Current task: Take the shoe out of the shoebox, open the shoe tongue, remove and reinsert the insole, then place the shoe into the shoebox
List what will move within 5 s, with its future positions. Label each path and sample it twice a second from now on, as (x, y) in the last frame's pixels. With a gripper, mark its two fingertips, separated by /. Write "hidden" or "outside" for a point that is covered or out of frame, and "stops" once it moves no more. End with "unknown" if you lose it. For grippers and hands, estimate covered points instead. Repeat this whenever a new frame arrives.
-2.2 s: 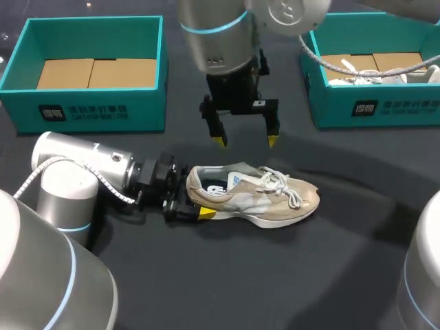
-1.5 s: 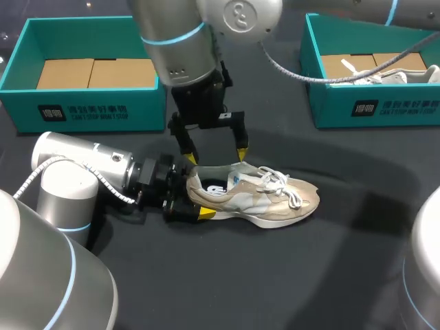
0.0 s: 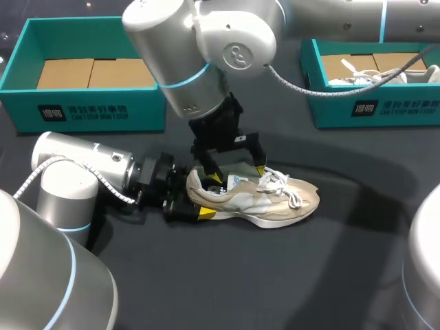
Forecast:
robot's right gripper: (223, 181)/(259, 175) (225, 187)/(259, 178) (232, 188)/(265, 179) (240, 188)/(273, 180) (236, 192)/(268, 186) (243, 189)/(266, 184) (254, 181)/(265, 179) (268, 180)/(270, 180) (273, 181)/(274, 181) (293, 181)/(295, 181) (301, 188)/(302, 188)

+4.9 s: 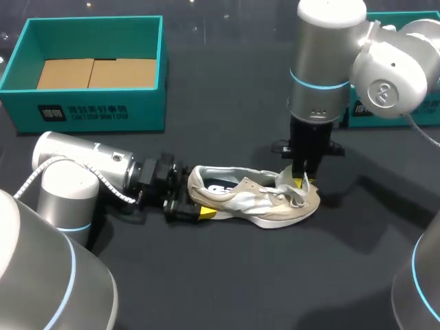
robot's right gripper: (299, 186)/(301, 187) (302, 187)/(321, 190) (305, 186)/(335, 190) (289, 164)/(319, 162) (247, 134)/(259, 129) (230, 131)/(230, 131) (217, 149)/(217, 149) (217, 165)/(217, 165) (221, 174)/(221, 174) (219, 181)/(219, 180) (220, 188)/(220, 188)

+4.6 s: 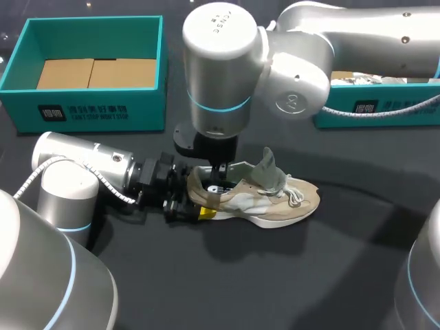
black insole: (253, 197) (253, 197) (253, 197) (253, 197) (253, 197) (253, 197) (255, 196) (256, 192) (247, 191) (235, 188) (231, 186)
robot's right gripper: (219, 181)/(219, 181) (222, 189)/(222, 189) (239, 193)/(239, 193) (246, 196)/(249, 187) (244, 203)/(248, 189) (245, 202)/(246, 200) (247, 202)/(247, 200) (254, 194)/(254, 192) (242, 186)/(242, 185) (225, 184)/(224, 182) (227, 186)/(225, 169)

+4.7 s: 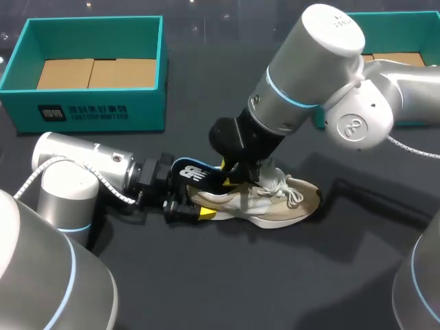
black insole: (231, 186) (231, 186) (231, 185) (231, 185) (230, 184) (223, 181) (213, 177) (224, 158) (235, 139) (244, 116) (256, 109)
robot's right gripper: (226, 186)/(224, 177) (225, 181)/(223, 167) (222, 183)/(221, 170) (217, 189)/(218, 177) (212, 187)/(213, 180) (198, 178)/(198, 176) (194, 176)/(194, 174) (188, 140)/(188, 139) (198, 120)/(199, 119) (226, 105)/(227, 104) (243, 93)/(244, 92)

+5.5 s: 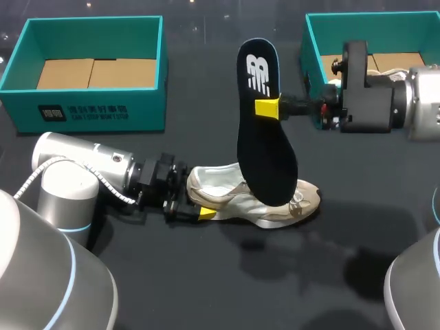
black insole: (265, 126) (273, 138) (271, 142) stops
robot's left gripper: (220, 185)/(215, 213) (220, 185)/(215, 213) (220, 185)/(215, 213) (220, 185)/(215, 213) (212, 184)/(208, 213) (196, 180)/(190, 210) (195, 179)/(189, 210) (195, 176)/(192, 206) (198, 175)/(198, 206) (200, 176)/(199, 208) (206, 163)/(206, 196)
robot's right gripper: (255, 108)/(255, 107) (263, 121)/(263, 120) (260, 124)/(260, 123) stops

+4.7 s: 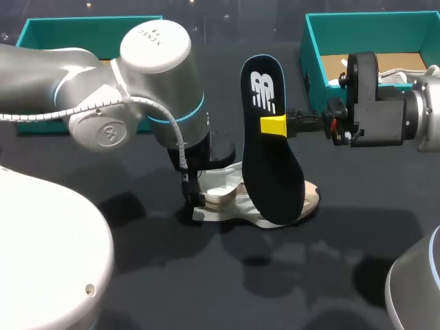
beige sneaker: (252, 197) (252, 197) (252, 197) (252, 196) (251, 195) (250, 193) (245, 183) (225, 178) (221, 195) (223, 206) (228, 211)
robot's left gripper: (202, 173)/(202, 205) (208, 155)/(207, 189) (225, 150)/(225, 183) (235, 163)/(236, 185) (238, 177)/(238, 181) (242, 177)/(242, 178) (240, 163)/(239, 164) (231, 156)/(230, 156) (229, 174)/(228, 175) (231, 189)/(230, 190) (238, 197)/(237, 197)

